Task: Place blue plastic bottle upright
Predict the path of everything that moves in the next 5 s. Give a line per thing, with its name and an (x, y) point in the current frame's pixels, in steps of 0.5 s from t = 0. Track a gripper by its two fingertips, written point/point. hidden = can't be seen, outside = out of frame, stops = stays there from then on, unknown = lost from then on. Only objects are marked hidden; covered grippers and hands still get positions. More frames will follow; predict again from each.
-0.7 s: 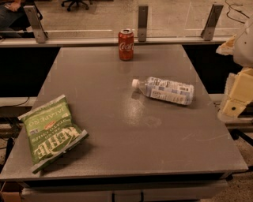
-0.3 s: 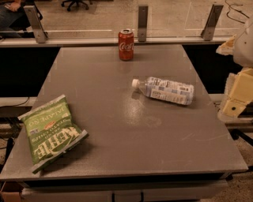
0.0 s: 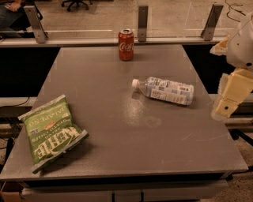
clear plastic bottle with blue and white label: (164, 91) (164, 91) (164, 91) (164, 91) (164, 91) (165, 90) (165, 88) (164, 82) (164, 74) (166, 66) (168, 63)
robot gripper: (216, 117)/(212, 51) (190, 113)/(187, 54) (172, 110)/(173, 58) (158, 108)/(164, 63) (152, 106)/(159, 69) (151, 102)/(157, 73) (151, 92)/(154, 76) (150, 83)/(153, 68) (151, 73)/(154, 59) (158, 63)/(161, 49) (164, 59)/(168, 46)

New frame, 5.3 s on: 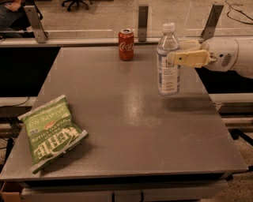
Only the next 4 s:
clear plastic bottle with blue and white label: (169, 62) (170, 66) (169, 69) (167, 73) (165, 77) (165, 80) (166, 81) (167, 81) (168, 81)
robot gripper: (168, 58)/(171, 45) (170, 64)/(175, 50) (171, 68)/(175, 54) (168, 73)/(172, 58) (166, 78)/(170, 60) (166, 81)/(169, 63) (175, 88)/(174, 62) (190, 95)/(182, 60) (204, 103)/(190, 57)

